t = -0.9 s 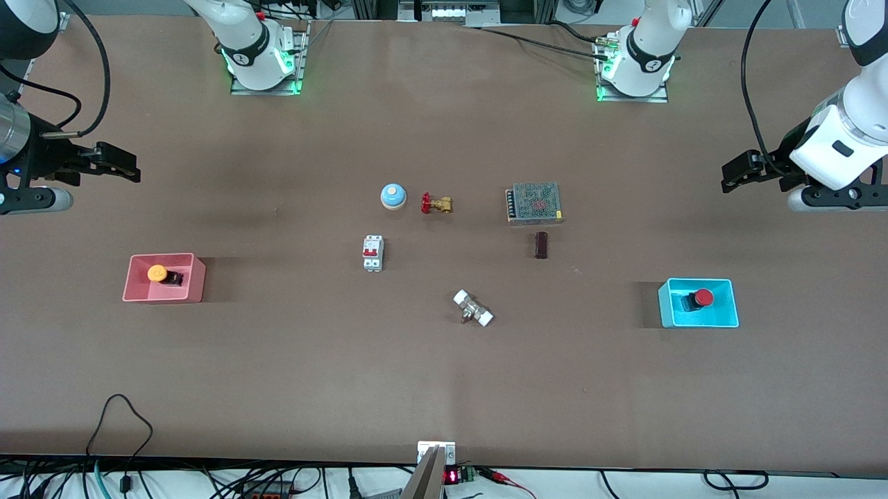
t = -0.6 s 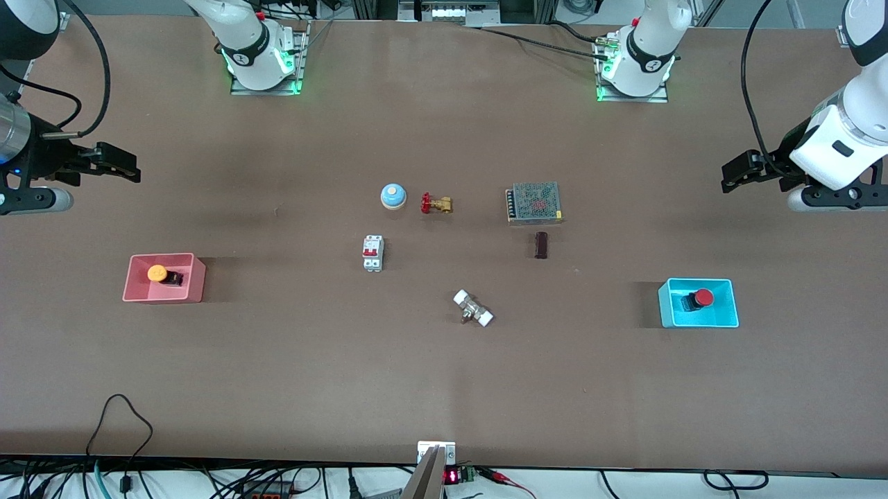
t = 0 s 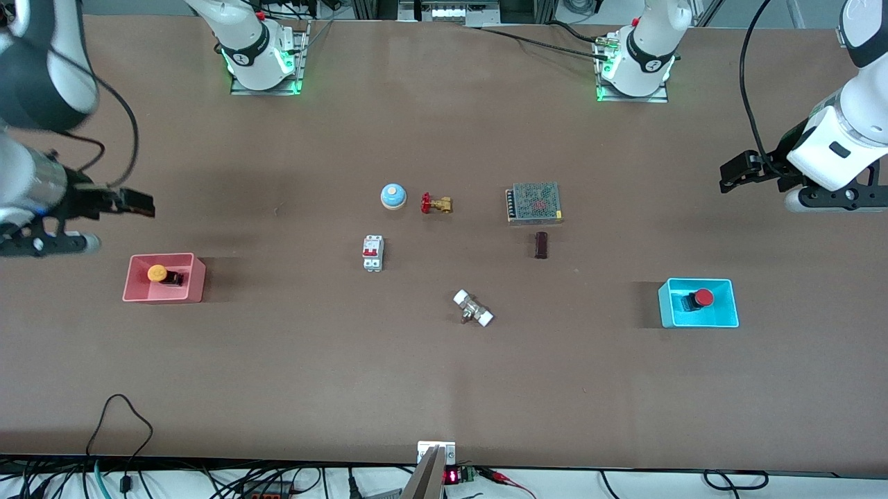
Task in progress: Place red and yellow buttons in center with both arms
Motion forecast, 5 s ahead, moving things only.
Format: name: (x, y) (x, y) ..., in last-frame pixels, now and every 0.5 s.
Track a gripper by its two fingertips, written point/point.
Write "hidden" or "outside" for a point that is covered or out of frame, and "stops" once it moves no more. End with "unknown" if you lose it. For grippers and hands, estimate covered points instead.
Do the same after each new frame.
yellow push button: (164, 274) (164, 274) (164, 274) (164, 274) (164, 274) (164, 274) (162, 274) (160, 273) (166, 271) (209, 260) (240, 254)
robot's left gripper: (723, 188)/(776, 188) (713, 224)/(762, 223) (700, 287)/(745, 285) (684, 301)/(725, 302) (683, 303)/(723, 306) (678, 303)/(710, 306) (684, 305)/(699, 306) (708, 299)/(724, 300) (646, 282)/(663, 283) (552, 293)/(567, 293) (525, 297)/(539, 297)
robot's right gripper: (99, 215)/(149, 213) (112, 254)/(158, 254) (123, 267)/(164, 269) (132, 273)/(172, 273) (139, 275)/(178, 275) (144, 276)/(182, 275) (150, 275)/(183, 275) (159, 276)/(176, 276) (147, 270)/(165, 269) (177, 245)/(196, 244) (236, 259)/(254, 258)

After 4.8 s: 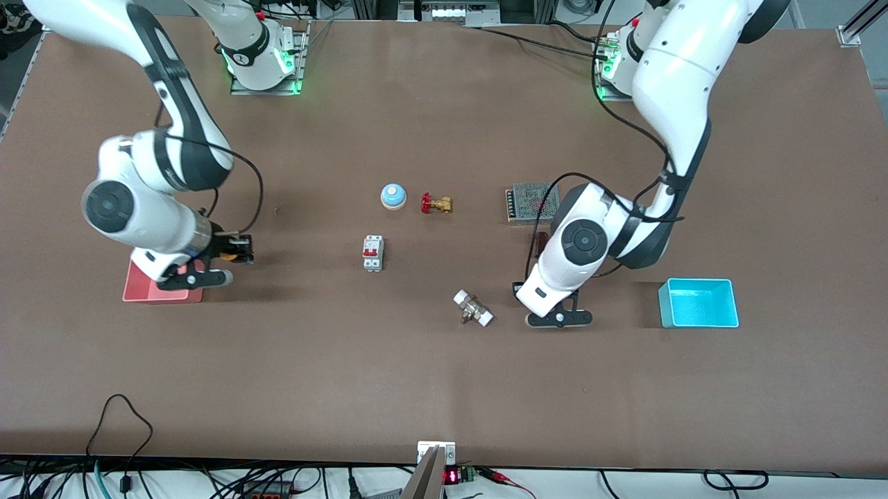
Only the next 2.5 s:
yellow push button: (236, 254) (246, 255) (257, 257) (265, 258) stops
robot's left gripper: (528, 299)/(542, 298) (521, 301)/(542, 300) (524, 296)/(563, 294) (596, 273)/(643, 268) (686, 225)/(740, 226) (732, 205)/(787, 204)
robot's right gripper: (228, 254)/(245, 253) (251, 262)/(267, 261) (253, 262)/(269, 261) (250, 263)/(275, 261) (230, 272)/(269, 271) (151, 242)/(196, 248)

